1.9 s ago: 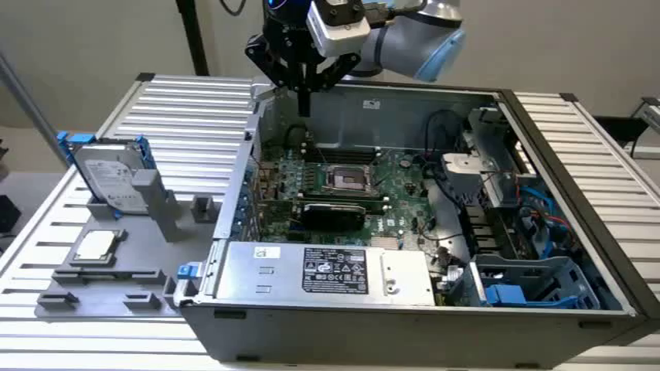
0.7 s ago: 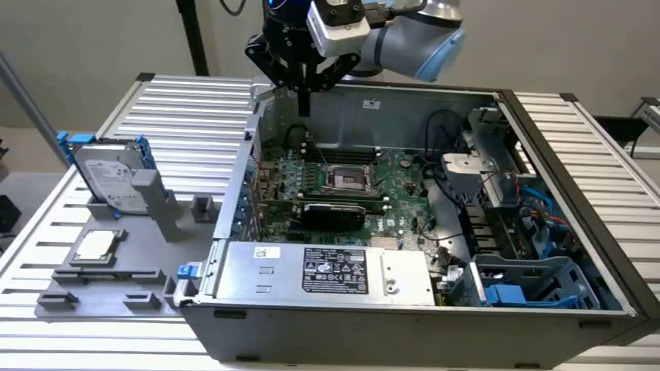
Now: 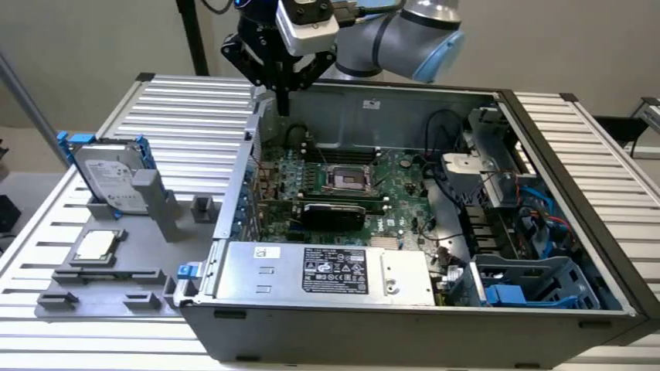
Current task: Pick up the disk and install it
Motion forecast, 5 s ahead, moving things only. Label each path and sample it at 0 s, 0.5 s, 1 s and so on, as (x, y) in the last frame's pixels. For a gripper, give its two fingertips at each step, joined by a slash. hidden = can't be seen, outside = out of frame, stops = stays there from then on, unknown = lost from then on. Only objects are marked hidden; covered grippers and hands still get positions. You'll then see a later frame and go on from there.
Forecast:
black robot gripper: (280, 115)/(287, 115) (265, 115)/(271, 115) (244, 114)/(251, 114) (226, 113)/(233, 113) (208, 113)/(215, 113) (192, 113)/(199, 113) (175, 113)/(182, 113) (155, 114)/(163, 114) (138, 114)/(145, 114) (121, 115)/(128, 115) (105, 116)/(112, 116)

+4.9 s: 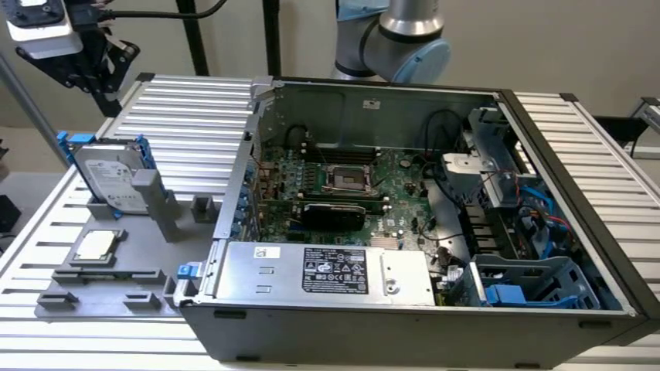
black robot gripper: (108, 115)/(115, 115) (91, 116)/(99, 116) (75, 116)/(82, 116) (63, 114)/(70, 115) stops

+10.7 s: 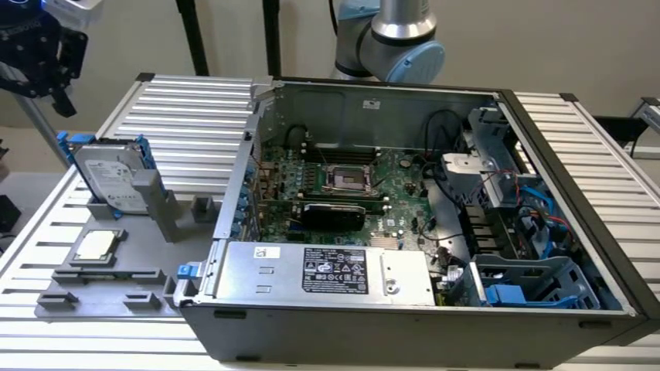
black robot gripper: (66, 116)/(72, 113) (66, 117)/(72, 113) (66, 117)/(72, 113) (66, 118)/(73, 114) (67, 120)/(74, 114) (67, 122)/(76, 115) (68, 124)/(77, 116) (68, 127)/(79, 117) (68, 135)/(83, 119) (68, 143)/(87, 121) (71, 149)/(91, 125)

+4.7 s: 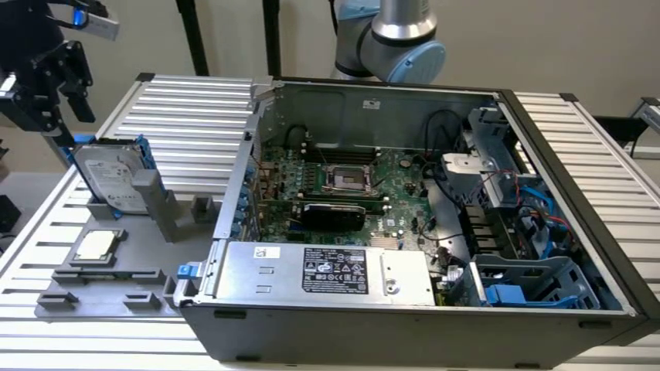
black robot gripper: (68, 146)/(89, 122) (72, 151)/(92, 127) (75, 156)/(94, 132) (78, 161)/(97, 136) (82, 165)/(100, 140) (85, 168)/(101, 143) (86, 169)/(102, 145) (87, 170)/(102, 147) (88, 169)/(100, 150) (89, 169)/(99, 152) (90, 168)/(97, 155)

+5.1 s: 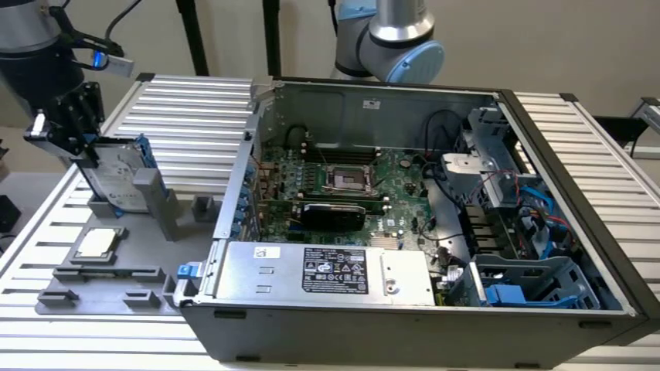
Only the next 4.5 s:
hard disk in blue caddy: (117, 174) (116, 175) (115, 176) (114, 177) (114, 177) (113, 172) (109, 164) (105, 153) (101, 141) (103, 127)
black robot gripper: (90, 168)/(97, 156) (88, 169)/(95, 157) (87, 170)/(94, 158) (87, 171)/(94, 159) (87, 171)/(94, 159) (84, 166)/(91, 153) (78, 156)/(85, 144) (72, 143)/(79, 131) (66, 130)/(73, 118) (65, 116)/(72, 104)

